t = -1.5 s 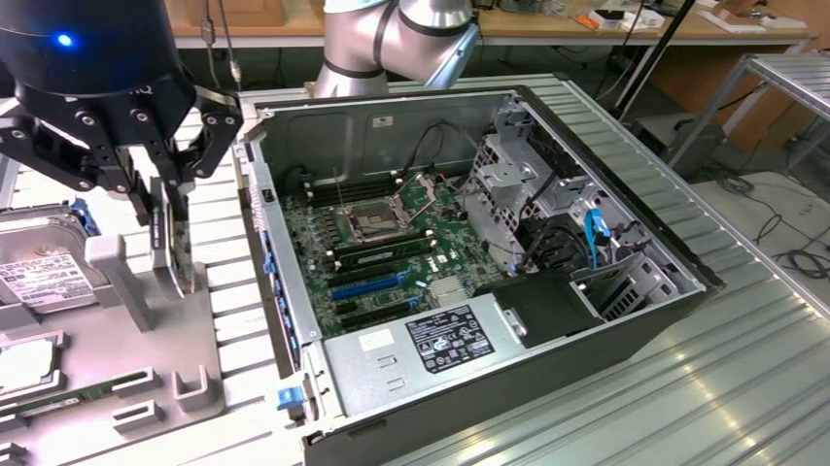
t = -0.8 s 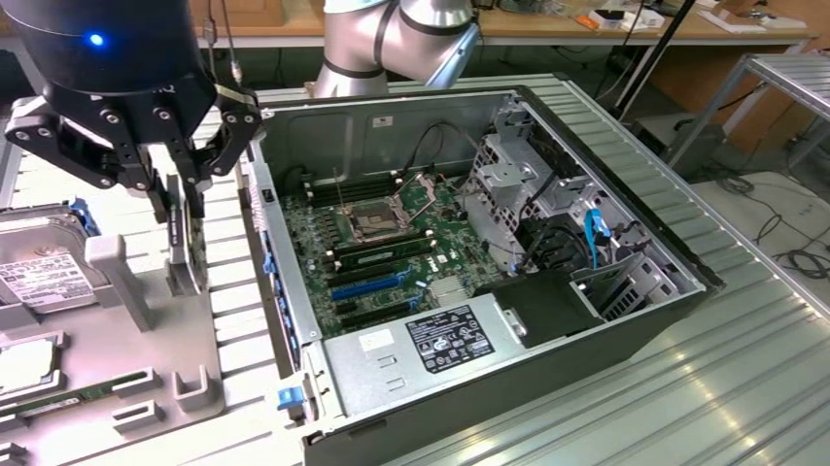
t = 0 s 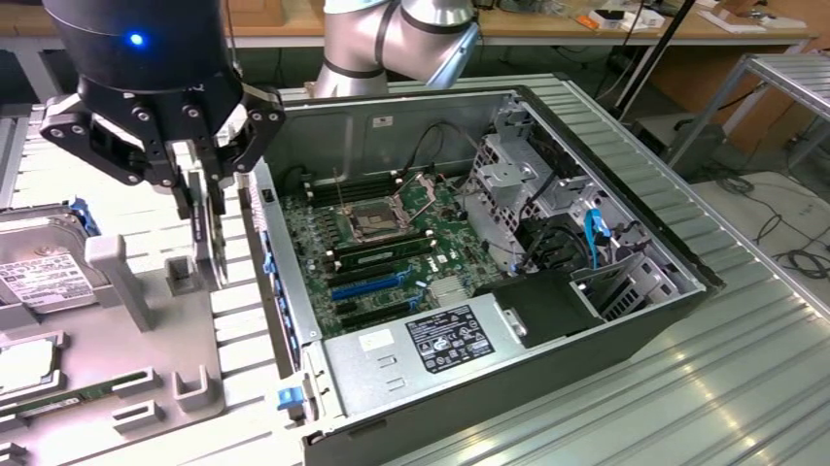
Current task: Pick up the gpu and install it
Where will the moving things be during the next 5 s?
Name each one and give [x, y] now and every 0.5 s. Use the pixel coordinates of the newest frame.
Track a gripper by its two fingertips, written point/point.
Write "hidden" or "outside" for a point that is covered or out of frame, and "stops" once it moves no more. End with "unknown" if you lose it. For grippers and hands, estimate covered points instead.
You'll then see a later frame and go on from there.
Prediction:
graphics card with black fan: [205, 219] [222, 214] [239, 210] [255, 206] [273, 203] [283, 201] [292, 199] [300, 198] [309, 196] [314, 195] [320, 195]
gripper: [215, 205]/[191, 208] [223, 203]/[200, 206] [231, 198]/[207, 201] [266, 192]/[244, 195] [285, 190]/[263, 192] [295, 188]/[274, 190] [301, 187]/[280, 190] [309, 186]/[288, 188] [318, 184]/[298, 187] [320, 184]/[300, 186] [325, 183]/[305, 186]

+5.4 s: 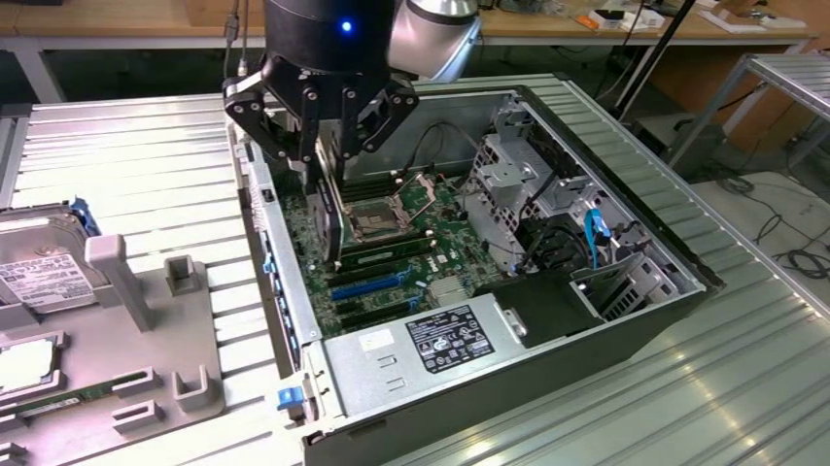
graphics card with black fan: [326, 194] [333, 193] [339, 191] [345, 190] [348, 190] [352, 190] [358, 189] [364, 188] [370, 188] [375, 187] [380, 186]
gripper: [332, 182]/[312, 185] [338, 181]/[318, 184] [344, 181]/[325, 183] [349, 180]/[329, 182] [352, 179]/[333, 181] [356, 179]/[337, 181] [361, 178]/[342, 180] [369, 177]/[351, 179] [374, 176]/[356, 178] [379, 175]/[361, 177] [384, 174]/[366, 176]

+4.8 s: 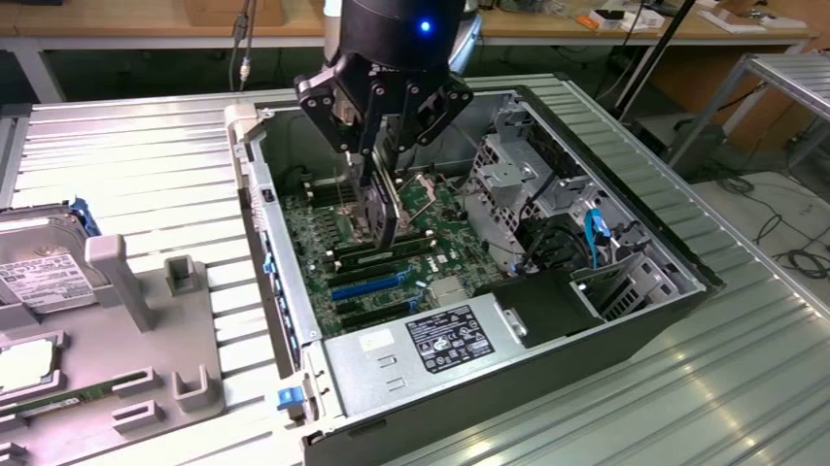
graphics card with black fan: [379, 186] [383, 186] [387, 185] [392, 185] [398, 184] [403, 183] [408, 182] [414, 182] [419, 180] [426, 179] [433, 179]
gripper: [382, 175]/[364, 177] [387, 174]/[369, 176] [391, 173]/[373, 175] [395, 173]/[377, 175] [400, 172]/[382, 174] [406, 171]/[388, 173] [411, 170]/[393, 172] [416, 170]/[399, 172] [422, 169]/[405, 171] [427, 168]/[411, 170] [435, 167]/[419, 168]

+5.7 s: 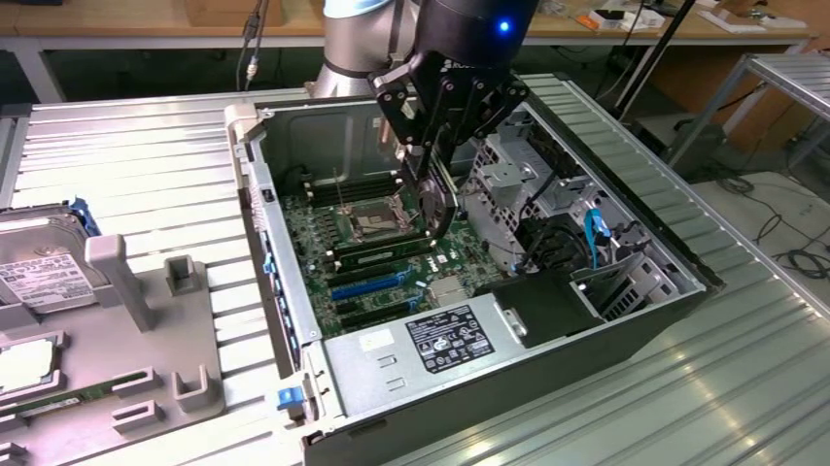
graphics card with black fan: [433, 179] [434, 178] [434, 177] [442, 177] [449, 175] stops
gripper: [436, 167]/[419, 168] [436, 167]/[419, 168] [437, 166]/[421, 168] [447, 165]/[431, 167] [454, 164]/[438, 165] [460, 163]/[444, 165] stops

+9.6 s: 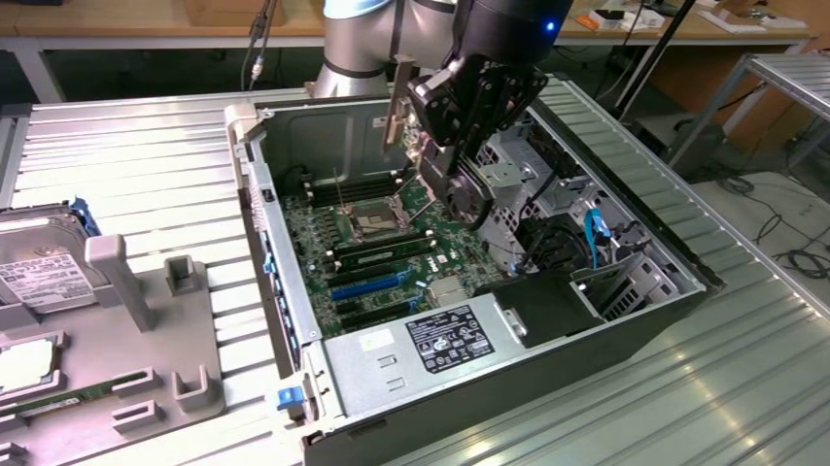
graphics card with black fan: [447, 170] [446, 168] [444, 168] [441, 168] [438, 168] [435, 167] [432, 167] [430, 167] [427, 169] stops

